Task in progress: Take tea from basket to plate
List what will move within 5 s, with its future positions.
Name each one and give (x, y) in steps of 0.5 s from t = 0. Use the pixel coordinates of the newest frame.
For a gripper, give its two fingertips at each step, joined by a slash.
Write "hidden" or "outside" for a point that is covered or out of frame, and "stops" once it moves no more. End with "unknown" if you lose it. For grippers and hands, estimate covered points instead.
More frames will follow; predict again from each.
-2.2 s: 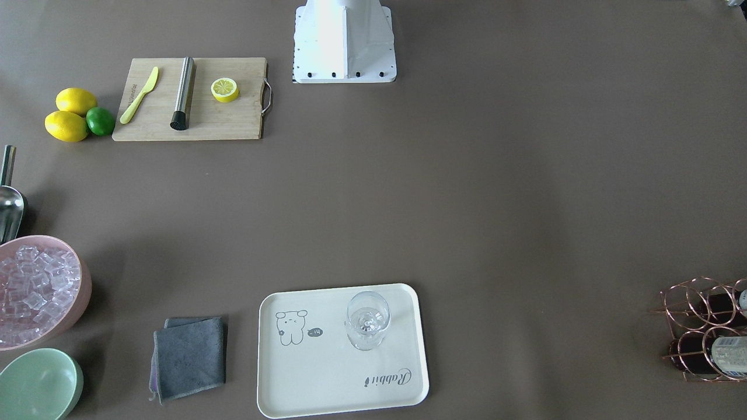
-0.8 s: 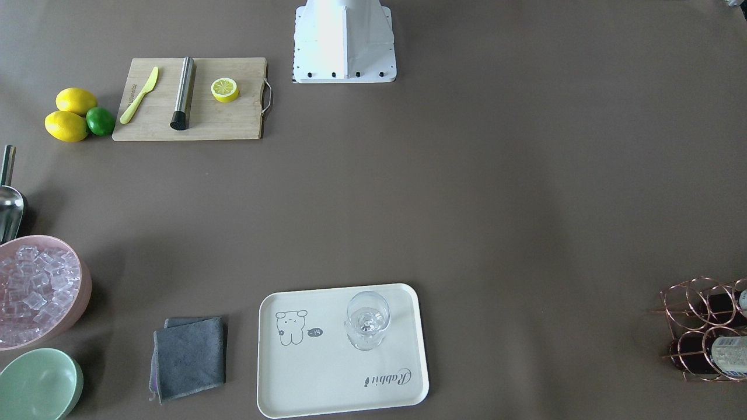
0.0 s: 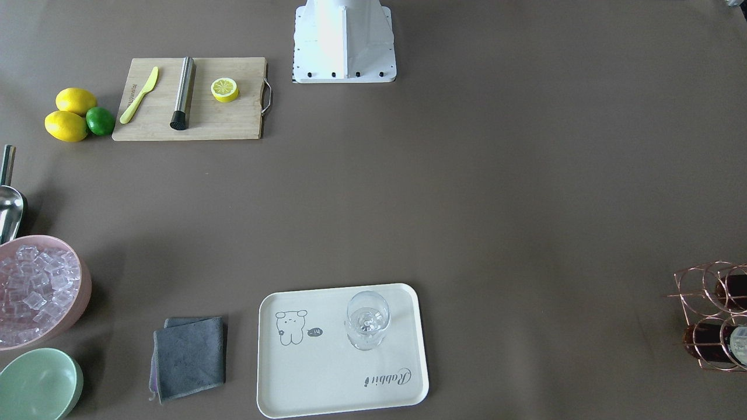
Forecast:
copper wire basket: (735, 314) (665, 257) (579, 219) (484, 194) (401, 172) (380, 168) (359, 163) (342, 160) (341, 161) stops
tea bottle with white cap: (733, 343) (642, 283) (548, 245) (453, 219) (369, 197) (346, 193) (322, 190) (303, 188) (304, 186) (303, 183) (296, 179)
tea bottle with white cap: (743, 291) (679, 232) (592, 193) (493, 167) (407, 144) (383, 143) (360, 141) (341, 140) stops
tea bottle with white cap: hidden (706, 267) (644, 246) (546, 213) (461, 185) (437, 180) (412, 176) (392, 172) (391, 171) (389, 171) (383, 177)
robot's left gripper: outside outside (636, 169)/(643, 180) (515, 132)/(521, 143) (427, 103)/(432, 112) (362, 88)/(366, 97) (343, 96)/(346, 104) (339, 112)/(341, 120) (341, 112)/(343, 120) (339, 108)/(341, 116) (348, 106)/(350, 114)
robot's right gripper: outside outside outside outside outside (27, 85)/outside (53, 107)/(5, 147) (99, 124)/(58, 167) (163, 116)/(131, 167) (208, 104)/(183, 156) (244, 110)/(224, 160)

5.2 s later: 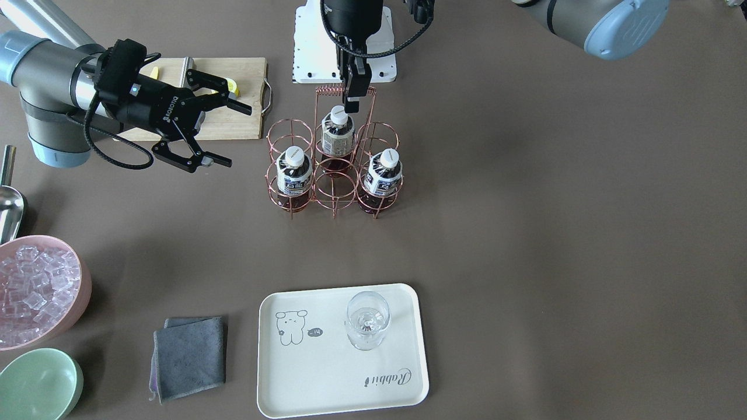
copper wire basket: (334, 161) (333, 161) (333, 161) (332, 161) (332, 161) (331, 161) (330, 161) (334, 161) (345, 161) (356, 161) (415, 185)
tea bottle with white cap: (293, 177) (292, 178) (291, 178) (290, 179) (289, 179) (284, 175) (277, 167) (266, 184) (252, 234) (237, 283) (250, 313)
tea bottle with white cap: (336, 136) (335, 137) (334, 137) (333, 138) (331, 139) (329, 139) (328, 140) (332, 140) (345, 139) (358, 138) (417, 160)
tea bottle with white cap: (381, 180) (380, 179) (379, 179) (377, 178) (376, 178) (375, 178) (375, 177) (381, 177) (394, 178) (408, 179) (471, 204)
robot's left gripper: (351, 106)/(353, 114) (351, 108)/(353, 115) (344, 105)/(346, 112) (339, 104)/(341, 112) (334, 103)/(336, 111) (332, 102)/(334, 110) (331, 101)/(333, 109) (330, 100)/(332, 108) (335, 100)/(337, 107) (364, 95)/(367, 103) (452, 123)/(457, 131)
robot's right gripper: (252, 114)/(233, 162) (272, 123)/(254, 167) (290, 133)/(273, 174) (298, 143)/(283, 182) (301, 148)/(291, 176) (296, 154)/(290, 169) (288, 138)/(281, 154) (258, 113)/(248, 134) (222, 138)/(207, 160) (228, 250)/(209, 270) (267, 302)/(248, 319)

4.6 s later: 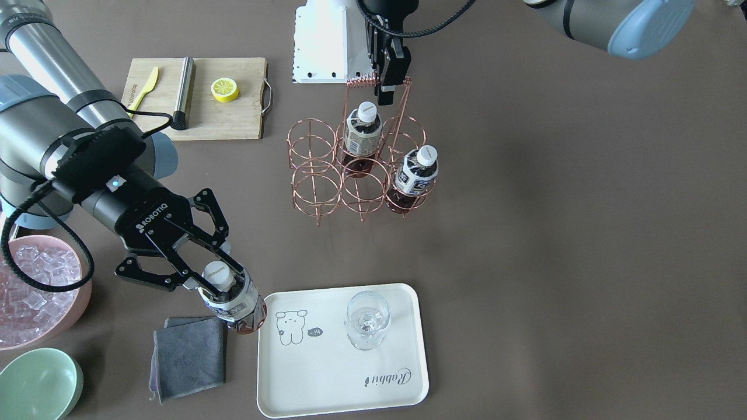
copper wire basket: (360, 161) (437, 195) (511, 228) (576, 261) (634, 303) (693, 345) (707, 348) (712, 341) (713, 337) (709, 342) (707, 343)
tea bottle with white cap: (232, 297) (257, 320) (277, 332) (285, 329) (290, 327) (294, 324) stops
tea bottle with white cap: (362, 138) (440, 170) (517, 202) (587, 239) (650, 280) (712, 322) (727, 324) (731, 316) (731, 309) (725, 305) (724, 303)
tea bottle with white cap: (412, 180) (495, 214) (574, 251) (624, 282) hidden hidden hidden hidden hidden hidden hidden
robot's left gripper: (383, 99)/(386, 106) (483, 136)/(489, 145) (570, 171)/(576, 181) (677, 237)/(684, 249) outside outside outside outside outside outside outside
robot's right gripper: (238, 273)/(219, 293) (275, 309)/(256, 325) (282, 326)/(264, 340) (294, 314)/(276, 328) (297, 307)/(279, 320) (300, 301)/(276, 319) (300, 288)/(248, 330) (264, 290)/(211, 338) (197, 325)/(139, 370) (116, 325)/(55, 358) (67, 252)/(18, 261)

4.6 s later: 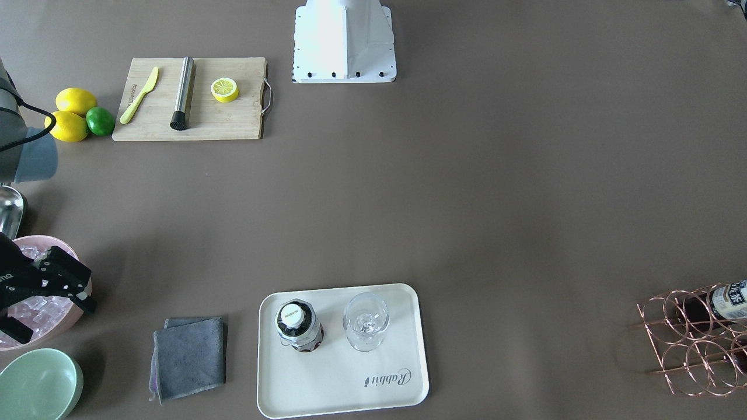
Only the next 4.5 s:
robot's left gripper: outside outside outside outside outside/(738, 181) outside/(744, 162) outside outside outside outside
robot's right gripper: (93, 310)/(34, 337) (60, 232)/(15, 235) (4, 192)/outside outside outside outside stops

